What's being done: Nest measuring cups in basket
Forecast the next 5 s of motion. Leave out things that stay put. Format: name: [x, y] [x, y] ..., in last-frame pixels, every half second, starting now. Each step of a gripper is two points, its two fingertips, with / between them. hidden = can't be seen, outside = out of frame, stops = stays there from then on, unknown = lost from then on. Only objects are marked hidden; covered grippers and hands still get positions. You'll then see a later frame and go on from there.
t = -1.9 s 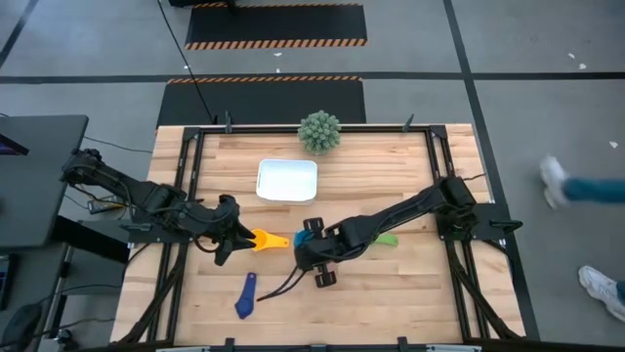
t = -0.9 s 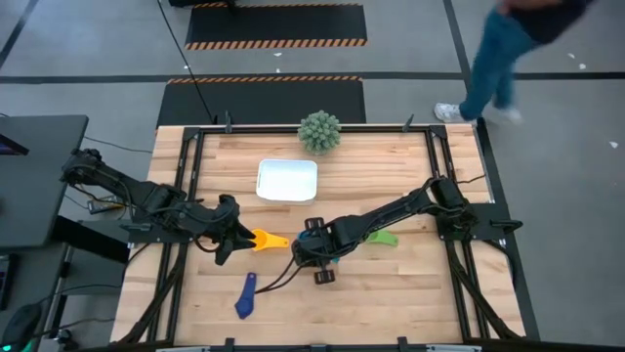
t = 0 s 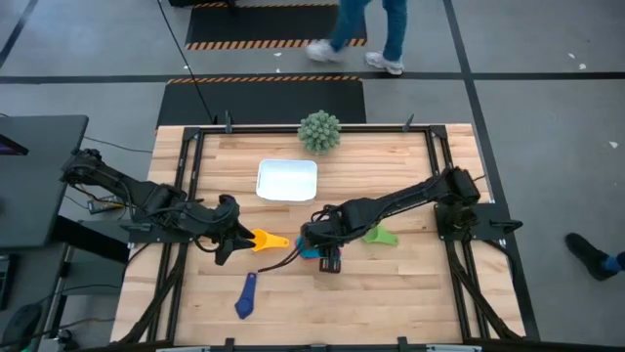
robot's left gripper: [255, 238]/[255, 245] [256, 233]/[257, 241] [256, 233]/[257, 240] [257, 230]/[258, 238] [257, 229]/[258, 237] [254, 234]/[257, 242] [265, 249]/[268, 256] [273, 224]/[277, 231] [270, 230]/[274, 237] [260, 249]/[262, 257] [281, 228]/[282, 238]
robot's right gripper: [323, 250]/[324, 240] [327, 259]/[331, 242] [326, 262]/[330, 243] [325, 258]/[329, 239] [325, 258]/[329, 239] [343, 264]/[348, 246] [361, 260]/[366, 245] [367, 255]/[371, 241] [373, 246]/[376, 233] [379, 250]/[380, 238] [380, 228]/[380, 216]

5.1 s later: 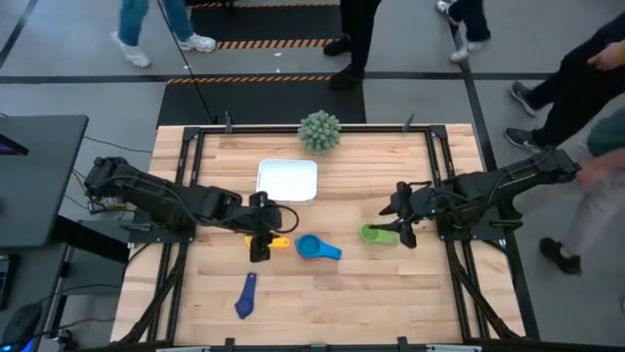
yellow measuring cup: [267, 241] [267, 241] [267, 241] [268, 240] [275, 234] [298, 234] [315, 240] [315, 251] stops
robot's left gripper: [278, 228]/[279, 238] [264, 236]/[267, 244] [259, 246]/[261, 254] [263, 251]/[263, 252] [265, 246]/[265, 247] [294, 243]/[295, 244] [310, 251]/[310, 252] [306, 253]/[307, 259] [312, 260]/[311, 267] [316, 268]/[310, 282] [319, 278]/[314, 289]
robot's right gripper: [380, 228]/[380, 215] [370, 234]/[371, 221] [366, 238]/[368, 226] [366, 238]/[368, 226] [368, 238]/[370, 226] [367, 234]/[370, 222] [370, 232]/[374, 221] [371, 233]/[374, 222] [364, 233]/[367, 222] stops

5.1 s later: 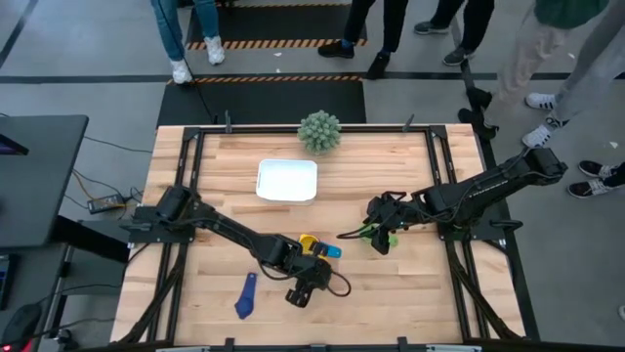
robot's left gripper: [323, 276]/[319, 287] [325, 271]/[321, 282] [319, 270]/[316, 281] [321, 268]/[318, 279] [325, 263]/[323, 274] [325, 265]/[324, 276] [312, 254]/[311, 263] [300, 246]/[299, 252] [284, 240]/[284, 243] [265, 232]/[265, 235] [261, 236]/[262, 238]
robot's right gripper: [361, 234]/[364, 223] [361, 235]/[364, 224] [347, 236]/[350, 225] [337, 243]/[341, 233] [334, 249]/[337, 239] [339, 248]/[342, 238] [358, 241]/[360, 230] [372, 247]/[372, 234] [371, 247]/[371, 237] [369, 248]/[369, 243] [361, 247]/[361, 247]

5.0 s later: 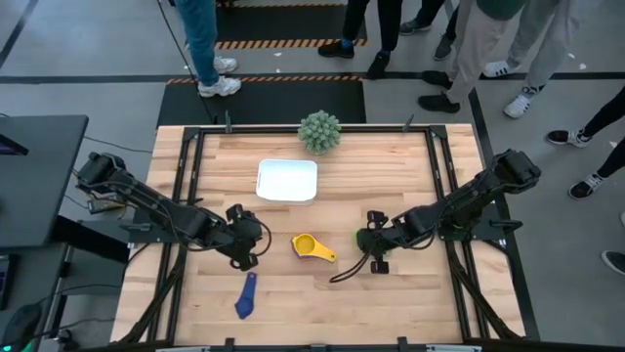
green measuring cup: [374, 239] [374, 239] [373, 239] [363, 240] [344, 239] [321, 243] [313, 245] stops
robot's left gripper: [261, 236]/[262, 238] [261, 238]/[262, 241] [261, 238]/[262, 241] [256, 236]/[257, 239] [256, 237]/[257, 240] [249, 232]/[250, 234] [247, 225]/[248, 227] [247, 225]/[248, 227] [248, 225]/[248, 227] [248, 227]/[248, 229] [247, 231]/[247, 232]
robot's right gripper: [361, 247]/[361, 247] [362, 250]/[362, 242] [364, 250]/[363, 244] [357, 248]/[356, 247] [334, 244]/[333, 243] [313, 252]/[313, 251] [306, 252]/[306, 251] [305, 255]/[305, 254] [304, 253]/[304, 251] [303, 255]/[303, 249] [320, 248]/[321, 239]

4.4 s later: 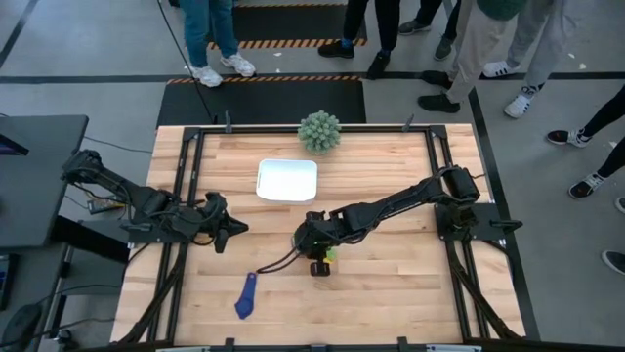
robot's left gripper: [248, 227]/[248, 229] [247, 231]/[247, 232] [247, 230]/[247, 232] [247, 230]/[247, 232] [246, 238]/[247, 240] [250, 260]/[251, 267] [249, 274]/[249, 281] [255, 276]/[255, 283] [260, 270]/[260, 278] [256, 279]/[256, 285] [251, 284]/[250, 288]
robot's right gripper: [303, 255]/[303, 250] [314, 246]/[314, 239] [323, 260]/[326, 241] [322, 261]/[326, 241] [322, 262]/[326, 243] [332, 252]/[334, 231] [335, 237]/[340, 216] [336, 242]/[340, 221] stops

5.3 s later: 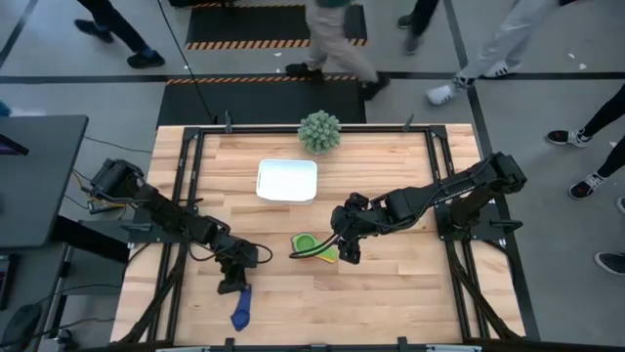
dark blue measuring cup: [242, 309] [242, 309] [247, 304] [252, 299] [259, 287] [270, 263] [288, 234] [302, 211] [308, 210] [306, 217] [299, 214]
robot's left gripper: [244, 285]/[243, 292] [247, 284]/[246, 291] [246, 287]/[246, 289] [249, 287]/[249, 288] [254, 268]/[254, 269] [262, 245]/[262, 245] [273, 221]/[273, 221] [297, 196]/[297, 196] [302, 192]/[302, 193] [300, 209]/[301, 210] [294, 208]/[294, 208]
robot's right gripper: [334, 243]/[339, 222] [334, 243]/[339, 222] [334, 242]/[339, 221] [334, 242]/[338, 221] [327, 241]/[330, 220] [317, 241]/[320, 223] [312, 230]/[317, 212] [306, 212]/[312, 191] [314, 208]/[322, 189] [315, 228]/[318, 208] [324, 224]/[327, 204]

